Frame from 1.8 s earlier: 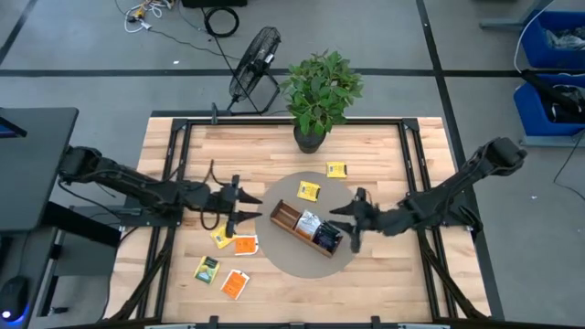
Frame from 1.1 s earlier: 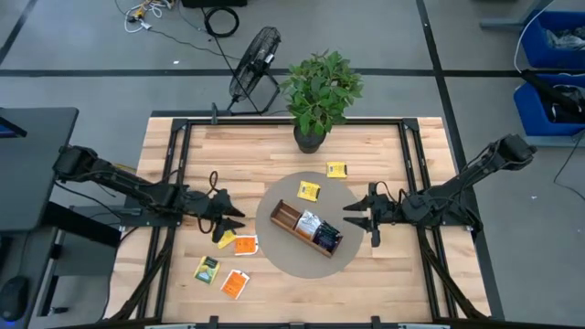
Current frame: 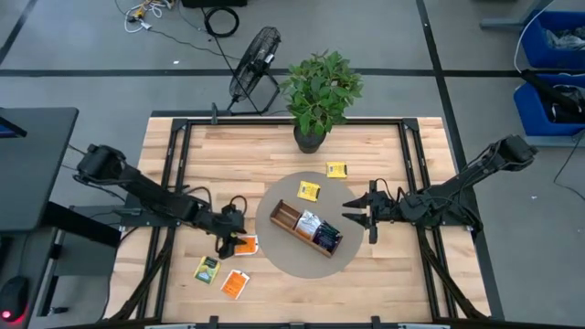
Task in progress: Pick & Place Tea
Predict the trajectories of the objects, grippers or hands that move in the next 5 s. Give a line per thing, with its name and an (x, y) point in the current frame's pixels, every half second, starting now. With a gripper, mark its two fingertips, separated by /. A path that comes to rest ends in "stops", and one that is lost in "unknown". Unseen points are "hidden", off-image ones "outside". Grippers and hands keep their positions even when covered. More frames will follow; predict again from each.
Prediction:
orange tea packet: (246, 245) (249, 244) (247, 243) (254, 238) (262, 221) (265, 196) (266, 188) (265, 186) stops
robot's left gripper: (246, 234)/(246, 244) (247, 235)/(247, 243) (247, 239)/(247, 239) (252, 234)/(252, 234) (261, 217)/(261, 217) (264, 191)/(264, 191) (262, 178)/(262, 178) stops
robot's right gripper: (342, 215)/(343, 205) (342, 213)/(343, 204) (342, 213)/(343, 204) (342, 212)/(343, 203) (341, 207)/(342, 199) (335, 200)/(337, 191) (305, 189)/(309, 179) (278, 188)/(283, 178) (270, 184)/(275, 175) stops

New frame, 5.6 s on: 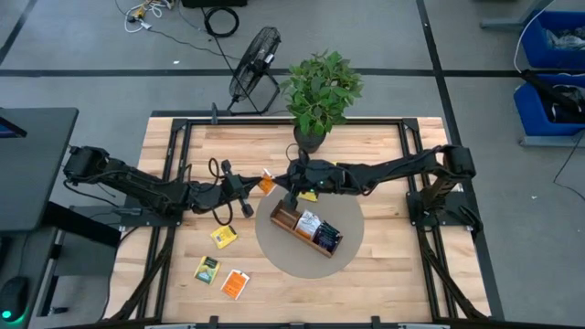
orange tea packet: (266, 183) (279, 190) (293, 208) (302, 217) (306, 222) (308, 224) (307, 230) stops
robot's left gripper: (262, 178)/(262, 179) (259, 175)/(264, 184) (269, 199)/(269, 208) (257, 202)/(257, 210) (241, 203)/(240, 212) stops
robot's right gripper: (273, 181)/(273, 181) (286, 187)/(286, 187) (298, 208)/(298, 208) (308, 219)/(308, 219) (313, 220)/(313, 220) (314, 224)/(314, 224) (311, 228)/(311, 228) (309, 232)/(309, 232) (310, 230)/(313, 223) (325, 217)/(328, 208) (341, 194)/(345, 190)

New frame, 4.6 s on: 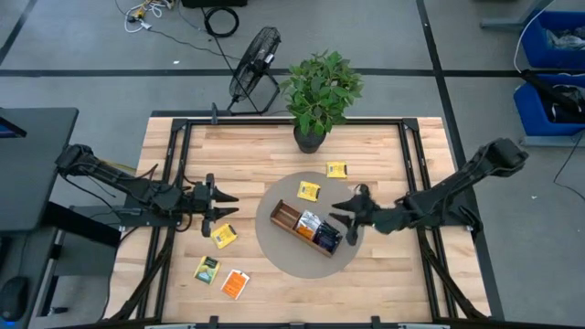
yellow tea packet: (336, 169) (336, 169) (336, 169) (336, 169) (336, 169) (334, 169) (333, 169) (333, 169) (334, 170) (331, 176) (332, 189)
robot's right gripper: (329, 213)/(332, 205) (342, 192)/(347, 189) (345, 185)/(349, 181) (349, 181)/(353, 174) (343, 182)/(346, 171) (341, 180)/(343, 169) (341, 179)/(342, 167) (340, 182)/(341, 173) (341, 178)/(341, 178) (337, 181)/(337, 181) (334, 185)/(334, 185)

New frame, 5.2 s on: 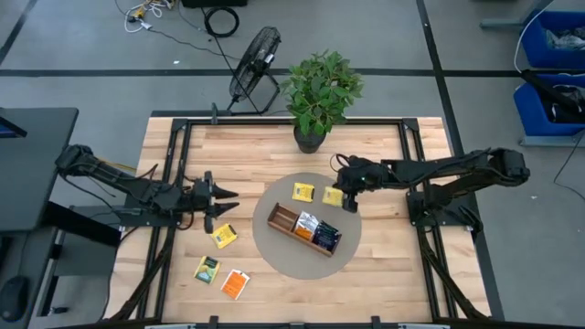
yellow tea packet: (333, 196) (334, 197) (334, 197) (332, 197) (330, 197) (331, 197) (330, 197) (327, 196) (327, 194) (327, 195) (317, 200)
robot's left gripper: (238, 195)/(239, 203) (241, 195)/(241, 203) (242, 196)/(243, 204) (242, 196)/(243, 204) (242, 196)/(243, 204) (242, 196)/(243, 204) (242, 196)/(243, 204) (242, 196)/(243, 203) (242, 196)/(243, 203) (242, 194)/(243, 202) (251, 188)/(252, 197)
robot's right gripper: (333, 187)/(333, 187) (340, 196)/(341, 191) (342, 200)/(344, 188) (339, 202)/(341, 191) (341, 201)/(341, 200) (338, 204)/(338, 200) (337, 210)/(339, 194) (335, 209)/(337, 198) (337, 203)/(337, 202) (338, 199)/(338, 199) (324, 206)/(324, 206)

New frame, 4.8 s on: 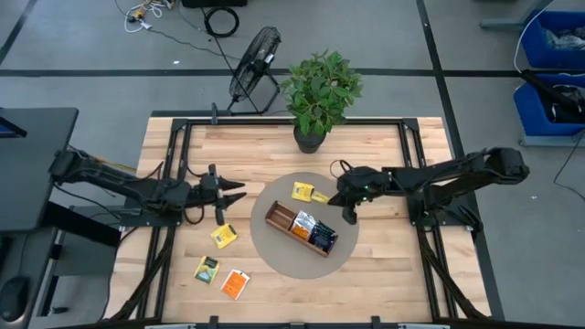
yellow tea packet: (320, 197) (312, 203) (310, 206) (310, 207) (309, 207) (305, 208) (299, 207) (293, 205) (292, 200) (287, 200) (286, 198)
robot's left gripper: (245, 185)/(246, 193) (265, 191)/(266, 200) (292, 199)/(292, 208) (304, 202)/(303, 211) (304, 207)/(304, 208) (299, 208)/(299, 209) (290, 205)/(290, 206) (286, 203)/(286, 203) (284, 198)/(285, 199) (280, 200)/(280, 200) (276, 199)/(276, 199)
robot's right gripper: (329, 203)/(329, 203) (321, 209)/(321, 209) (319, 212)/(319, 212) (318, 212)/(318, 212) (318, 212)/(318, 212) (323, 214)/(322, 208) (319, 207)/(319, 197) (303, 208)/(302, 197) (304, 210)/(303, 199) (305, 210)/(304, 200) (300, 204)/(300, 193)

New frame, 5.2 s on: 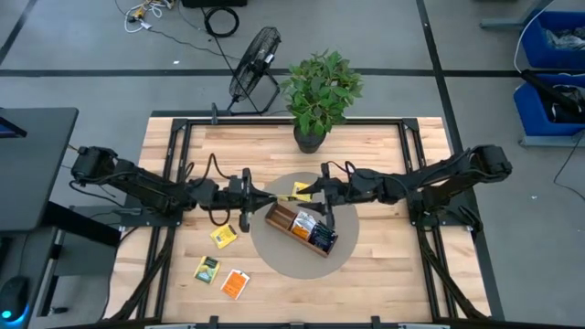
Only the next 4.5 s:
yellow tea packet: (286, 196) (286, 196) (286, 198) (288, 197) (291, 195) (286, 200) (283, 204) (282, 208) stops
robot's left gripper: (276, 197)/(276, 198) (277, 198)/(277, 198) (276, 197)/(276, 203) (263, 194)/(264, 201) (248, 191)/(248, 198) (241, 193)/(240, 200) stops
robot's right gripper: (298, 205)/(297, 194) (294, 203)/(294, 198) (295, 202)/(295, 202) (300, 196)/(300, 196) (305, 195)/(305, 195) (295, 202)/(295, 202) (293, 204)/(293, 204) (292, 206)/(292, 206) stops

